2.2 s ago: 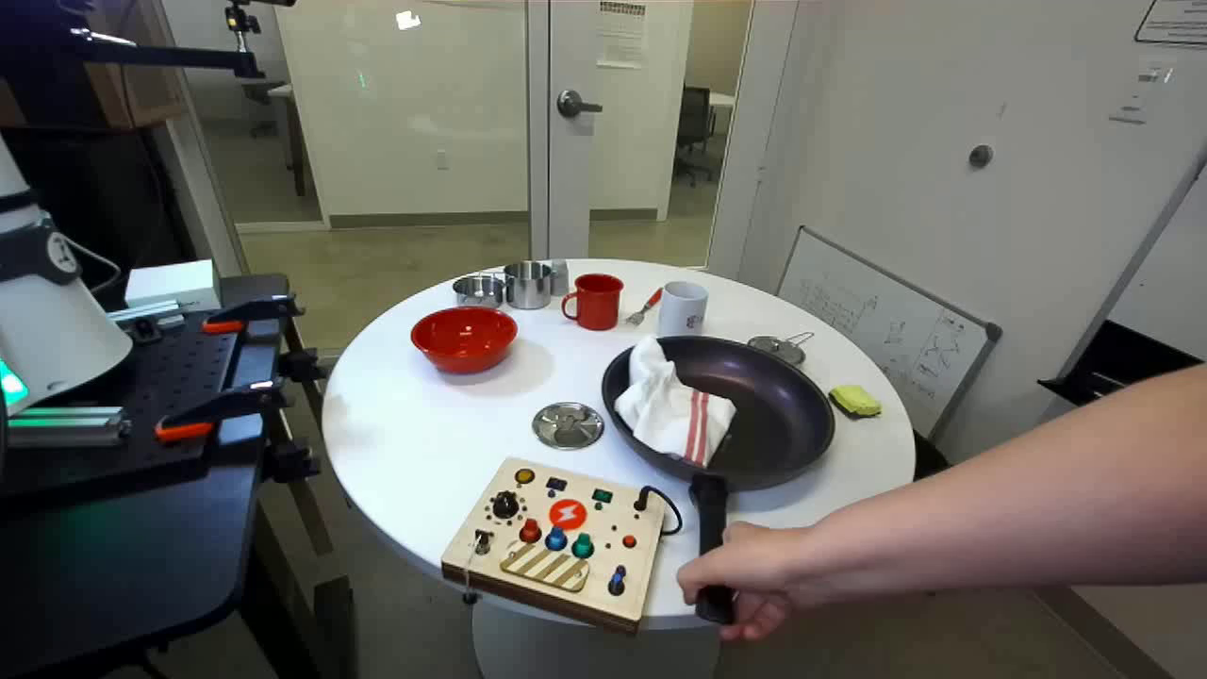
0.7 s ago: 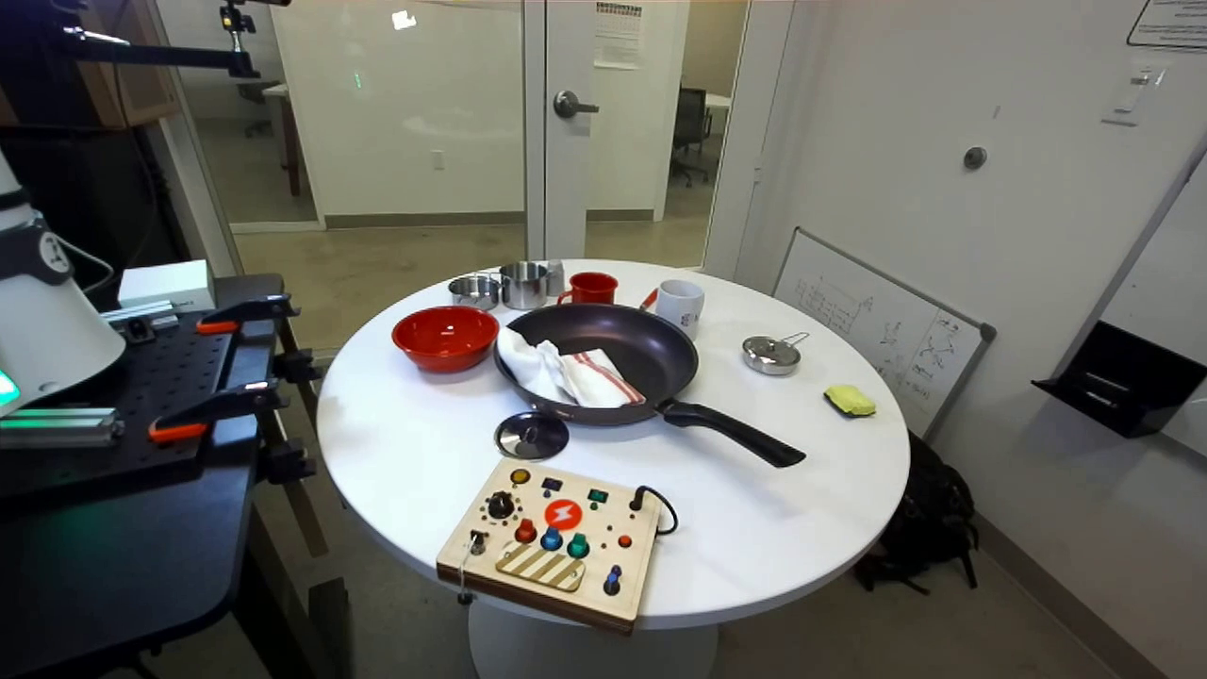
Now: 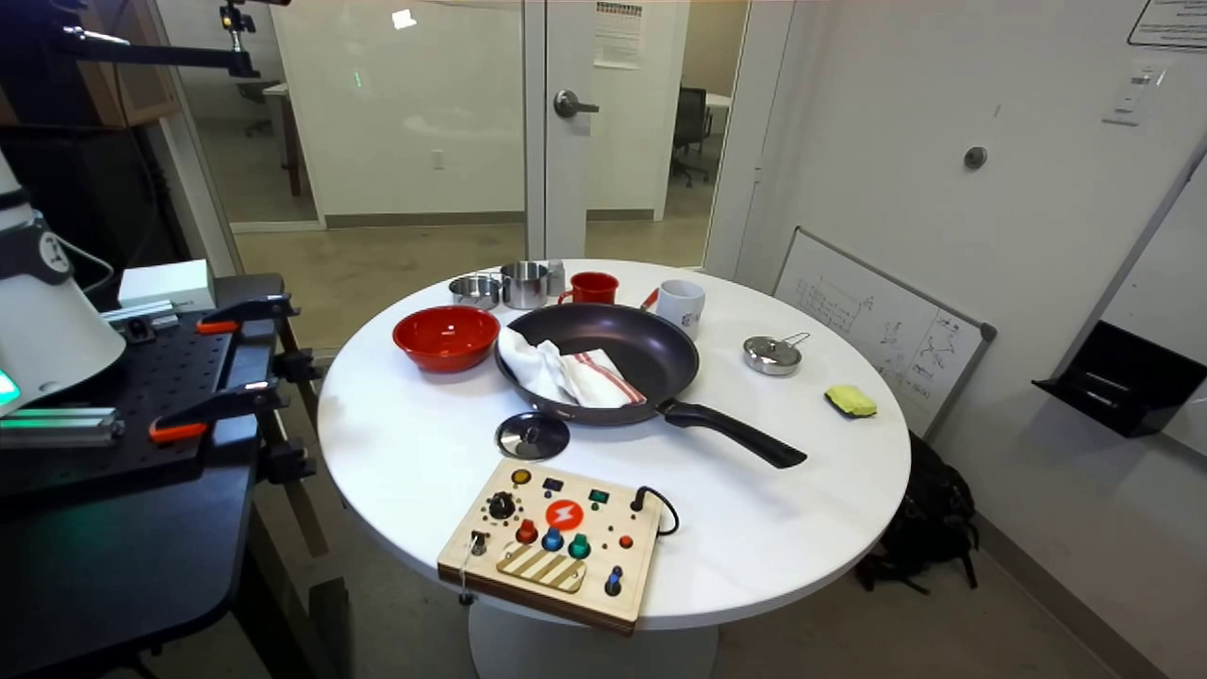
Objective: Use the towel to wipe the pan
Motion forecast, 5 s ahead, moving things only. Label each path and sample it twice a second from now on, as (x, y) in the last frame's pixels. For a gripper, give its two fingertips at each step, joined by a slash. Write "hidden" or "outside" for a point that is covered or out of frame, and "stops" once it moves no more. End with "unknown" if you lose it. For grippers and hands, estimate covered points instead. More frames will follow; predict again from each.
gripper: outside (476, 40)/(472, 30) (527, 129)/(523, 113) (502, 87)/(497, 76) (535, 183)/(525, 166) (558, 314)/(541, 284) (572, 335)/(552, 304) (582, 337)/(560, 306) (599, 355)/(574, 327) (607, 374)/(579, 347) (597, 400)/(571, 376)

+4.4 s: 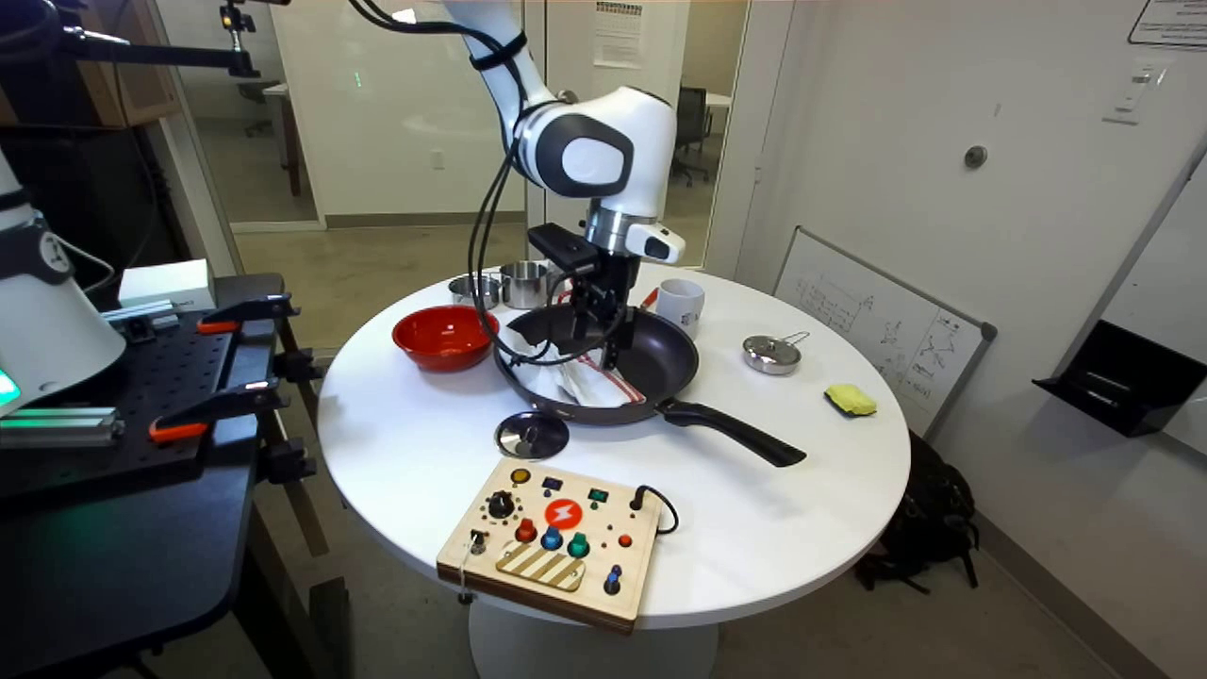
white towel with red stripes: (566, 372) (569, 372) (573, 373) (577, 373) (588, 370) (577, 361) (583, 373) (588, 384) (566, 376) (556, 368) (554, 363)
gripper: (606, 370)/(580, 343) (599, 398)/(570, 371) (599, 397)/(587, 387) (623, 388)/(621, 388) (637, 375)/(635, 375) (605, 344)/(604, 344) (616, 370)/(614, 370) (629, 403)/(627, 403) (578, 385)/(575, 385) (561, 369)/(559, 369) (563, 360)/(561, 360)

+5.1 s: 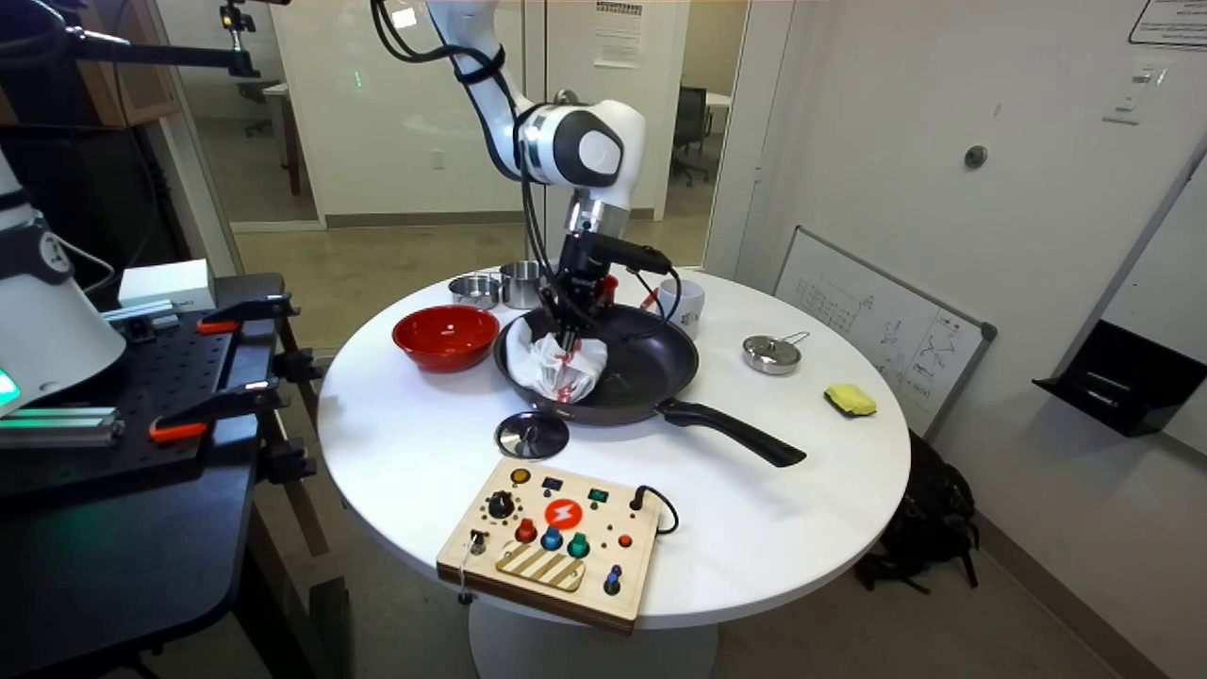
white towel with red stripes: (554, 362) (553, 357) (560, 355) (599, 356) (631, 360) (632, 371) (616, 376) (605, 373) stops
gripper: (566, 354)/(563, 354) (565, 340)/(563, 340) (597, 342)/(595, 342) (645, 351)/(643, 351) (683, 371)/(681, 371) (672, 384)/(670, 384) (612, 379)/(610, 379) (600, 374)/(597, 374) (626, 358)/(623, 358) (648, 350)/(620, 345) (643, 325)/(603, 312)

